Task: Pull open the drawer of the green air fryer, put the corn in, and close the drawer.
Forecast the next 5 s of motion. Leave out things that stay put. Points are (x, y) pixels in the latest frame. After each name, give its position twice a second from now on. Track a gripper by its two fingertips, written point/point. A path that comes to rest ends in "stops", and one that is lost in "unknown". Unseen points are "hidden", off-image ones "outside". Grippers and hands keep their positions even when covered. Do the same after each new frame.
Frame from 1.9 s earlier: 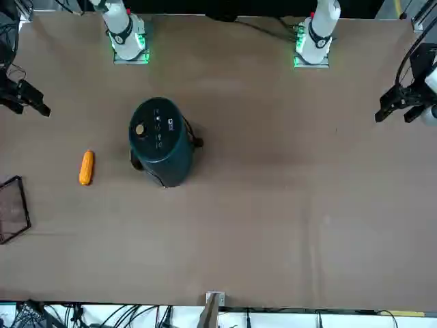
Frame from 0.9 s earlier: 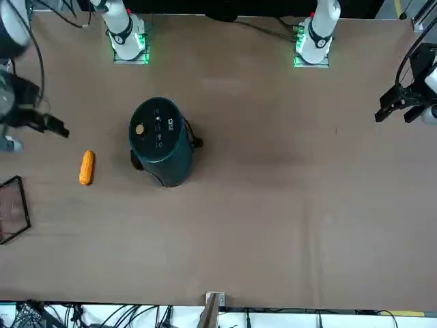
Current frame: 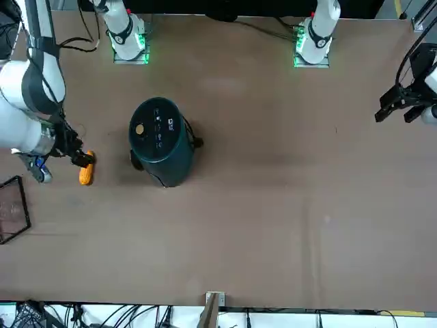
green air fryer drawer: (151, 162) (151, 162) (151, 162) (151, 162) (151, 162) (151, 162) (151, 162) (150, 162) (149, 162) (144, 163) (136, 165)
left gripper: (94, 162)/(82, 146) (109, 173)/(103, 150) (121, 180)/(118, 156) (128, 179)/(125, 155) (131, 174)/(128, 150) (133, 170)/(130, 146) (135, 167)/(132, 144) (135, 166)/(132, 148) (133, 164)/(131, 152) (126, 165)/(124, 156) (115, 168)/(114, 160)

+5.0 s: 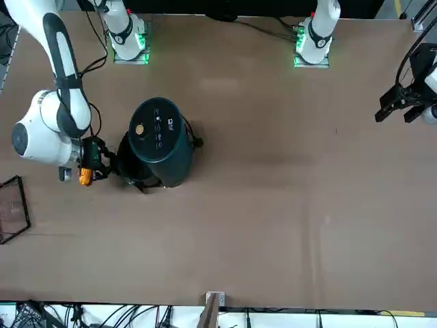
yellow corn cob: (86, 167) (86, 167) (86, 167) (86, 167) (86, 167) (86, 167) (86, 167) (86, 167) (83, 168) (73, 159) (101, 155)
left gripper: (115, 168)/(114, 160) (113, 169)/(112, 161) (112, 171)/(111, 159) (105, 175)/(102, 156) (100, 176)/(96, 157) (96, 173)/(91, 161) (92, 170)/(87, 166) (92, 171)/(88, 169) (89, 174)/(85, 172) (81, 164)/(76, 162) (108, 161)/(104, 159)

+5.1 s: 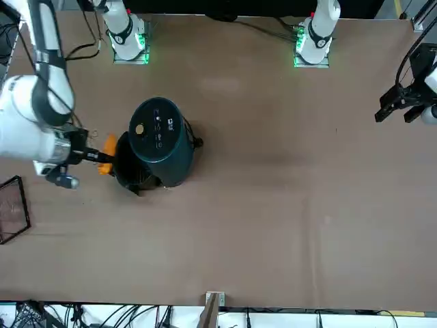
yellow corn cob: (108, 154) (122, 153) (126, 156) (135, 164) (141, 170) (139, 167) (137, 166) stops
left gripper: (115, 161)/(111, 159) (128, 159)/(124, 158) (130, 161)/(126, 159) (111, 166)/(103, 158) (97, 173)/(86, 159) (96, 184)/(93, 163) (100, 188)/(101, 164) (107, 184)/(107, 161) (112, 180)/(111, 156) (112, 176)/(111, 156) (113, 170)/(112, 162)

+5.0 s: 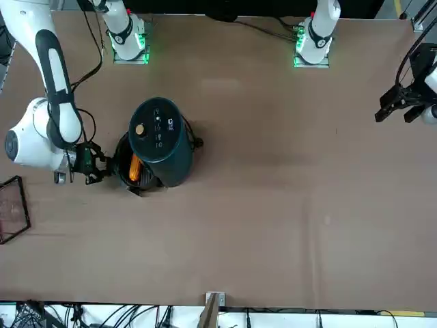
yellow corn cob: (135, 165) (138, 164) (143, 162) (146, 160) (147, 159) hidden hidden hidden hidden hidden hidden
green air fryer drawer: (134, 165) (136, 165) (140, 164) (144, 163) (146, 163) (148, 162) stops
left gripper: (113, 170)/(112, 162) (116, 169)/(116, 161) (123, 170)/(122, 162) (127, 169)/(127, 161) (129, 169)/(129, 161) (132, 168)/(132, 160) (136, 167)/(135, 158) (138, 167)/(136, 156) (137, 170)/(135, 154) (120, 174)/(111, 153) (91, 167)/(75, 151)

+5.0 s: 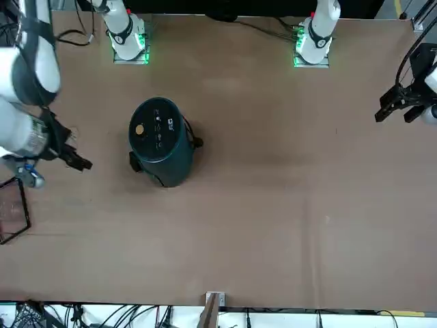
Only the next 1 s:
left gripper: (91, 167)/(75, 151) (68, 152)/(45, 148) (52, 131)/(26, 127)

